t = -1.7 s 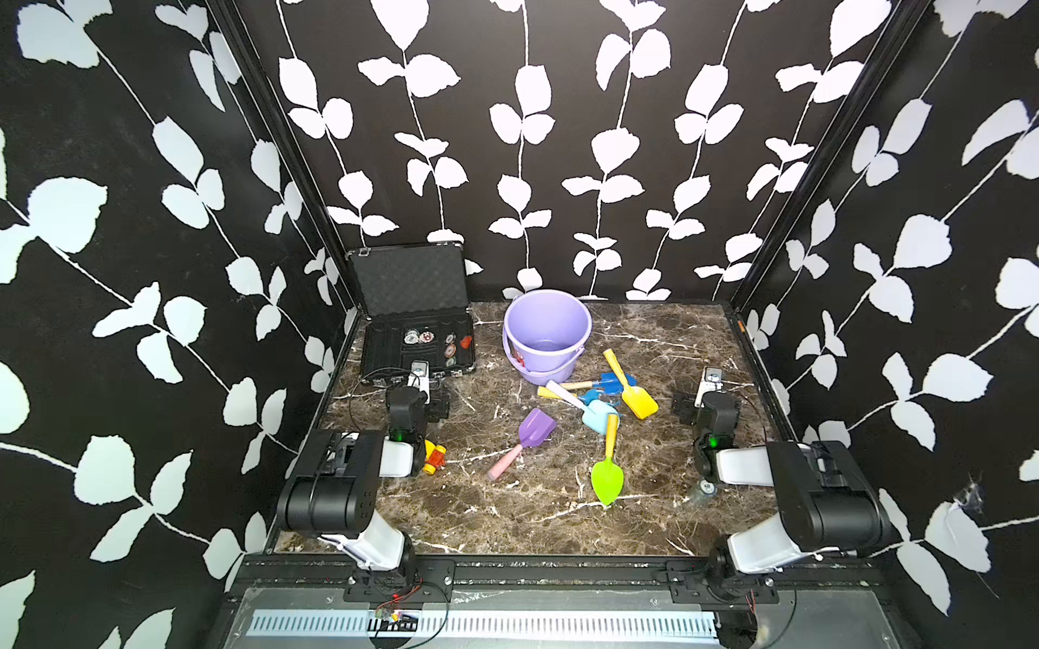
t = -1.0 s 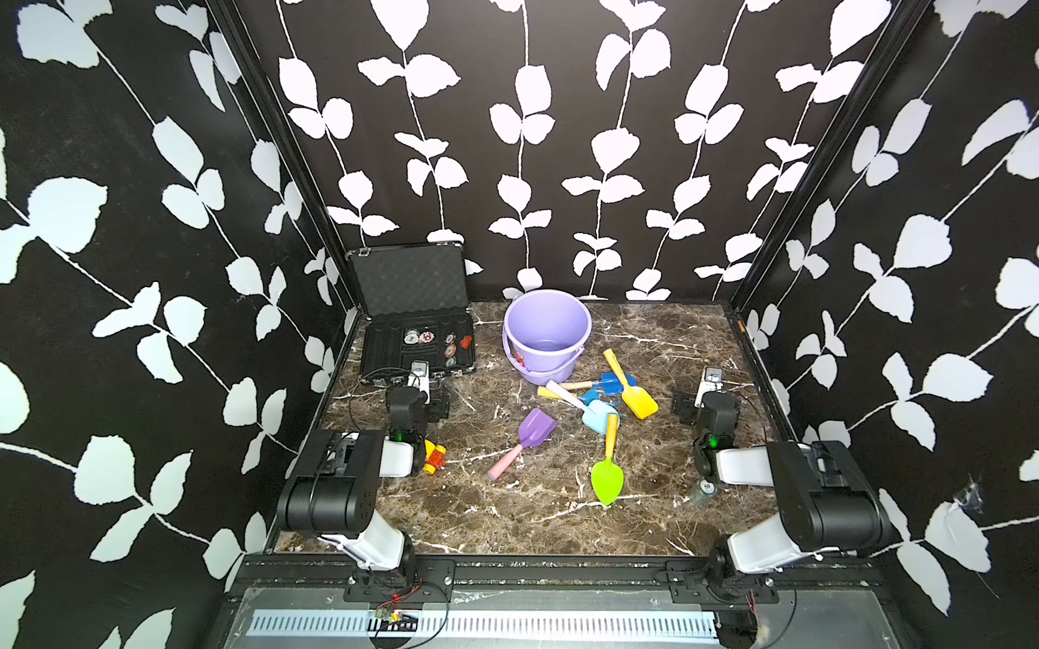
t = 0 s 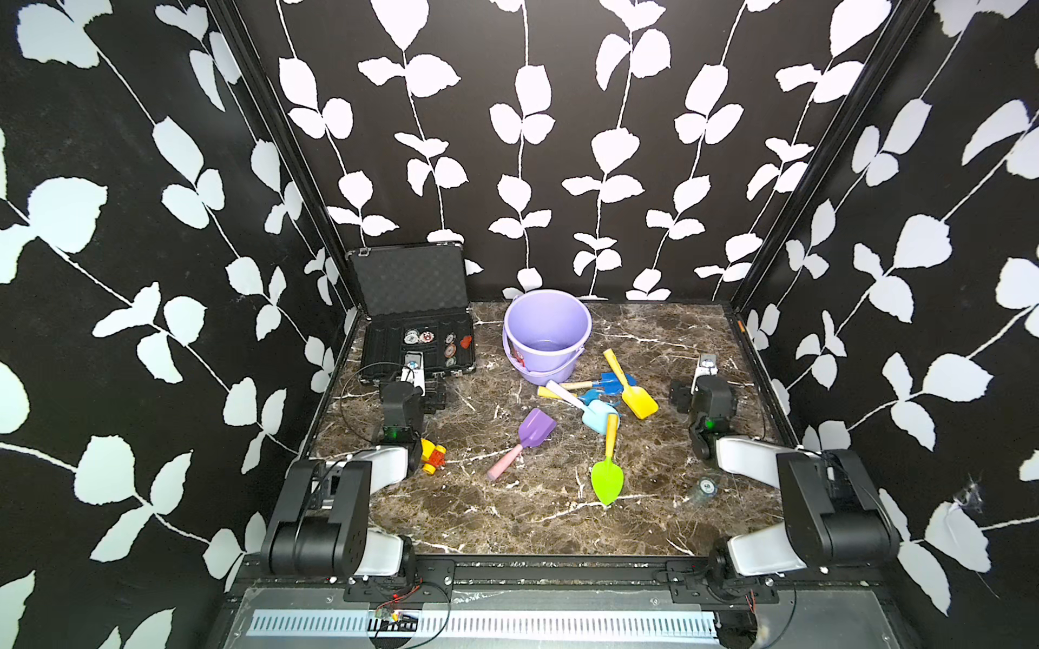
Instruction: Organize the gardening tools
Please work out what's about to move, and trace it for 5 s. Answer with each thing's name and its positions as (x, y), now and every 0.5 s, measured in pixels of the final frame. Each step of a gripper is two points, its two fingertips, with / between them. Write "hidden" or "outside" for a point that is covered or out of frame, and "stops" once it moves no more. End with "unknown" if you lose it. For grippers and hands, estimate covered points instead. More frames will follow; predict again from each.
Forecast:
purple shovel with pink handle: (524, 440) (524, 440) (524, 440) (524, 440) (523, 440) (518, 443) (531, 437) (547, 428) (553, 426) (552, 424) (559, 413)
robot's left gripper: (398, 375)/(437, 377) (438, 365)/(477, 376) (483, 415)/(518, 433) (489, 450)/(514, 467) (504, 449)/(522, 459) (505, 462)/(510, 465) (525, 445)/(530, 449) (540, 439)/(545, 444) (548, 435)/(552, 440) (550, 432)/(554, 438) (537, 413)/(567, 445)
robot's right gripper: (680, 377)/(721, 383) (684, 376)/(727, 386) (697, 395)/(740, 411) (695, 406)/(737, 425) (679, 417)/(721, 432) (660, 431)/(691, 443) (626, 425)/(651, 428) (580, 405)/(602, 401) (567, 400)/(585, 397) (569, 400)/(571, 400) (569, 396)/(571, 396)

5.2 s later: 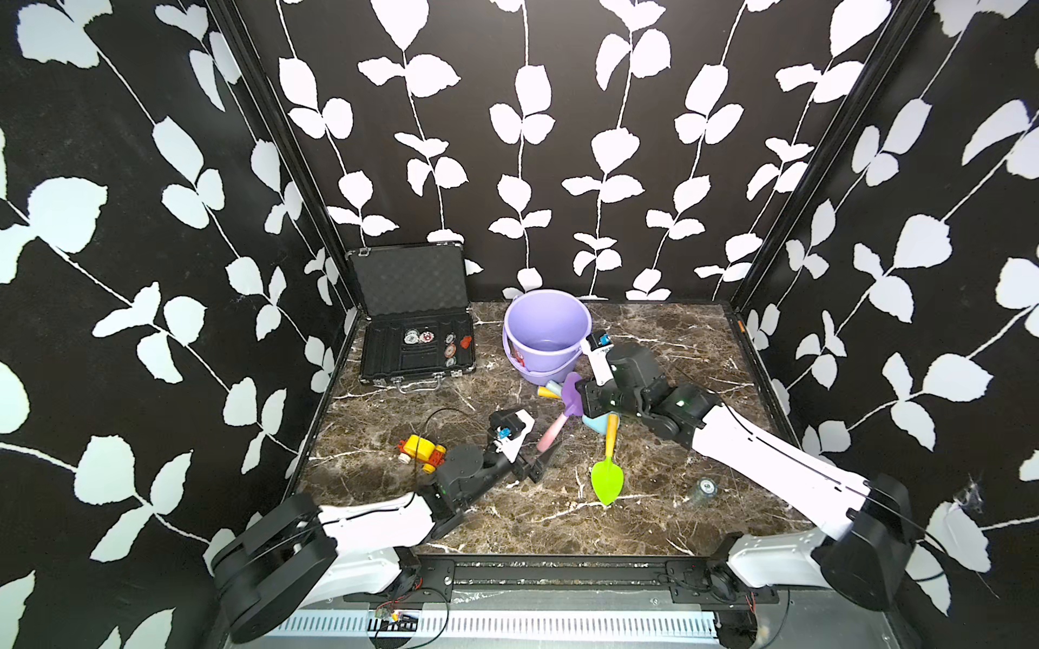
purple shovel with pink handle: (562, 409) (580, 355) (565, 302) (549, 305) (546, 316) (547, 326) (548, 329) stops
robot's left gripper: (528, 409)/(560, 440) (502, 413)/(537, 440) (493, 415)/(530, 439) (487, 414)/(524, 435) (481, 414)/(519, 434) (475, 416)/(514, 433) stops
robot's right gripper: (575, 385)/(577, 385) (594, 334)/(596, 333) (571, 284)/(572, 284) (543, 279)/(544, 278) (543, 300)/(544, 299) (541, 311)/(542, 310) (539, 313)/(552, 307) (553, 309)/(577, 301) (593, 380)/(624, 375) (604, 439)/(635, 435) (593, 441)/(619, 439)

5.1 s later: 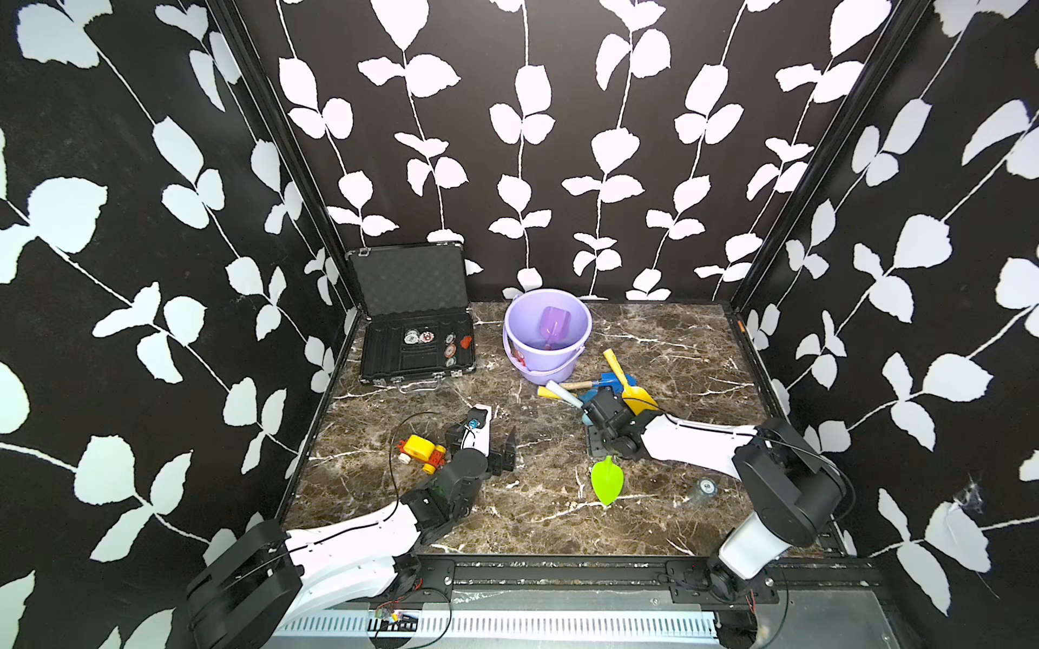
green trowel with yellow handle: (607, 466) (602, 467) (596, 469) (594, 471) (594, 471) (594, 469) (594, 464) (589, 451) (573, 428) (568, 414) (568, 414)
robot's left gripper: (473, 420)/(513, 428) (470, 422)/(511, 429) (459, 425)/(501, 430) (467, 414)/(509, 426) (521, 416)/(550, 446) (556, 435)/(568, 469) (556, 456)/(561, 475) (556, 458)/(559, 466) (539, 446)/(545, 454) (542, 436)/(549, 443) (543, 437)/(549, 444)
robot's right gripper: (590, 439)/(616, 437) (563, 435)/(586, 431) (536, 450)/(557, 445) (550, 440)/(577, 435) (621, 426)/(663, 428) (641, 434)/(685, 439) (639, 436)/(683, 441) (628, 433)/(669, 437) (612, 422)/(644, 425) (584, 408)/(609, 408) (579, 403)/(584, 403)

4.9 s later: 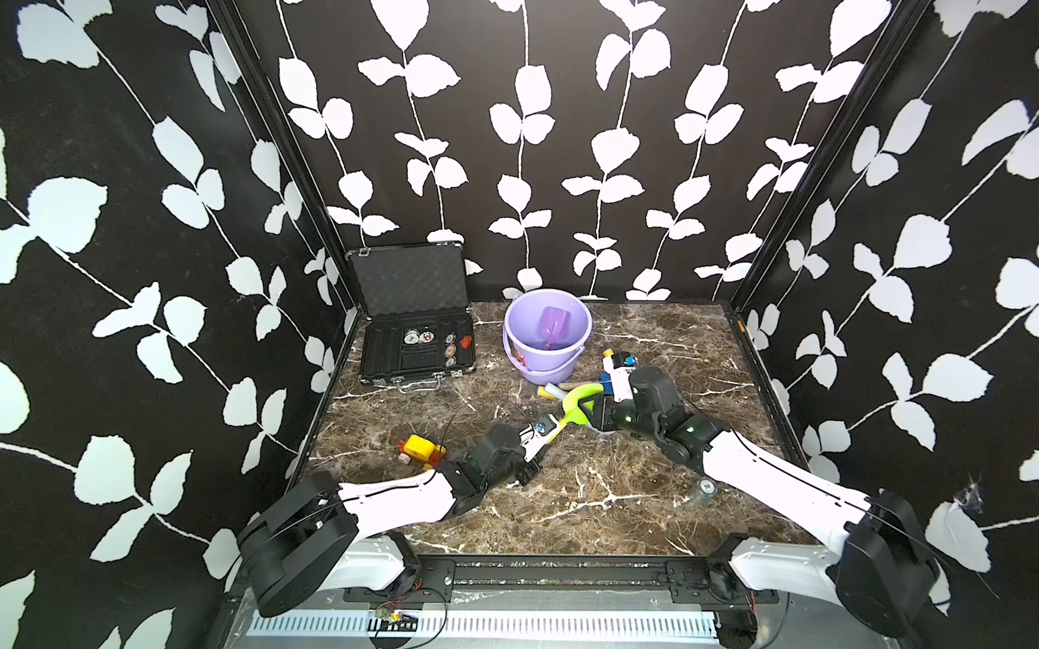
green trowel with yellow handle: (568, 414) (567, 414) (571, 382) (576, 328) (562, 287) (549, 307) (550, 322) (554, 334) (559, 341) stops
robot's left gripper: (543, 437)/(549, 444) (531, 423)/(559, 453) (504, 414)/(539, 438) (474, 409)/(514, 428) stops
robot's right gripper: (578, 403)/(589, 402) (578, 401)/(578, 401) (580, 373)/(580, 373) (585, 316)/(585, 316) (565, 276)/(566, 276) (545, 292)/(545, 292) (544, 310)/(544, 310) (543, 323)/(550, 319) (544, 321)/(561, 313) (570, 352)/(594, 346) (565, 397)/(587, 396)

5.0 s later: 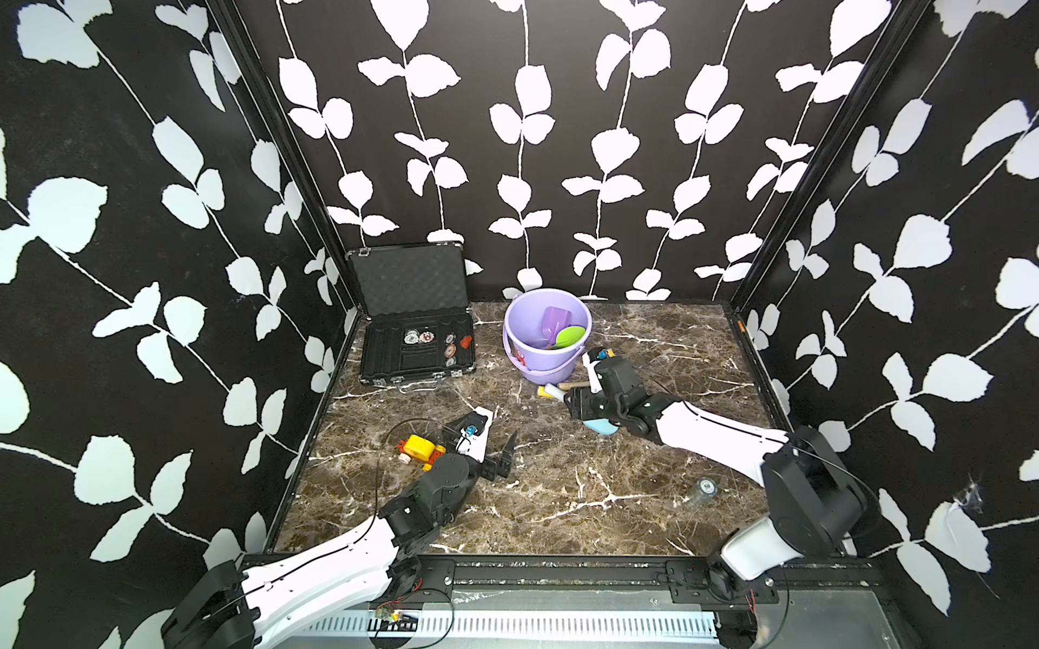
light blue trowel with white handle: (586, 409) (586, 410) (583, 415) (581, 426) (581, 438) (581, 438) (583, 437) (582, 436) (564, 431) stops
robot's left gripper: (475, 416)/(515, 431) (471, 415)/(511, 430) (469, 415)/(510, 429) (473, 418)/(512, 433) (497, 417)/(534, 436) (526, 436)/(557, 455) (552, 445)/(573, 460) (558, 457)/(564, 462) (543, 459)/(549, 464) stops
robot's right gripper: (565, 397)/(587, 396) (558, 396)/(579, 397) (554, 401)/(573, 402) (551, 413)/(569, 415) (553, 434)/(570, 435) (584, 423)/(607, 424) (603, 419)/(631, 420) (607, 418)/(637, 420) (599, 419)/(627, 420) (576, 415)/(597, 416) (572, 413)/(587, 414)

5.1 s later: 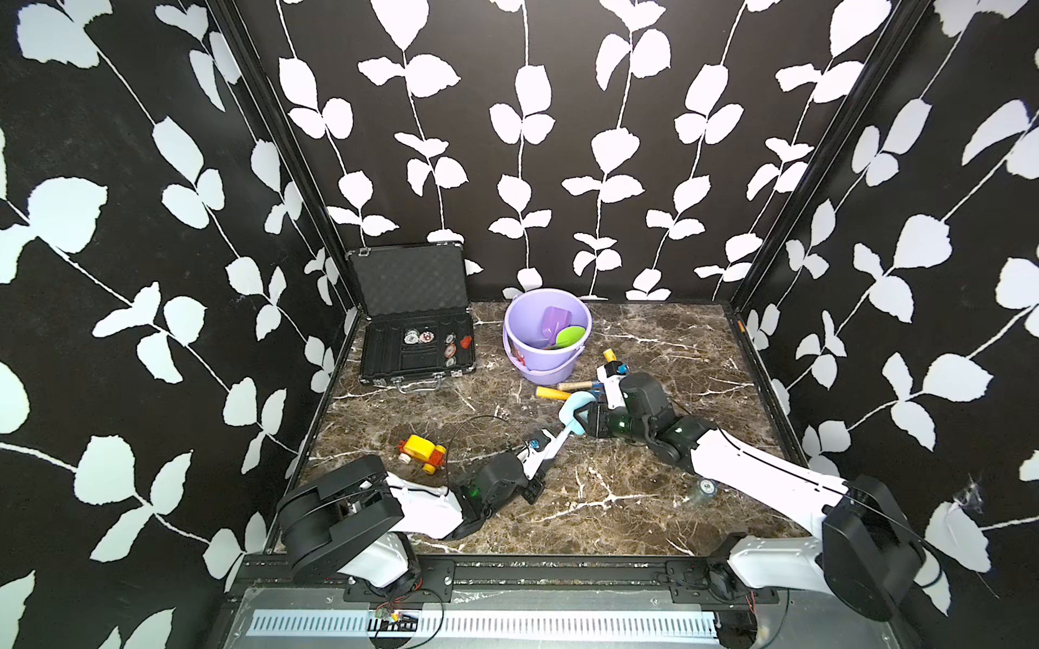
light blue trowel with white handle: (567, 425) (567, 425) (581, 420) (596, 363) (571, 290) (545, 297) (545, 312) (550, 328) (556, 332) stops
robot's left gripper: (546, 454)/(553, 460) (549, 453)/(555, 459) (531, 440)/(561, 468) (516, 430)/(550, 455) (500, 427)/(537, 449) (485, 427)/(524, 445) (482, 429)/(521, 447) (477, 430)/(516, 447) stops
robot's right gripper: (574, 414)/(585, 414) (576, 411)/(577, 411) (586, 407)/(588, 407) (601, 352)/(603, 351) (577, 280)/(579, 280) (547, 291)/(548, 290) (545, 303)/(547, 302) (547, 312)/(553, 310) (547, 312)/(564, 308) (586, 299)/(610, 300) (603, 332)/(629, 339)

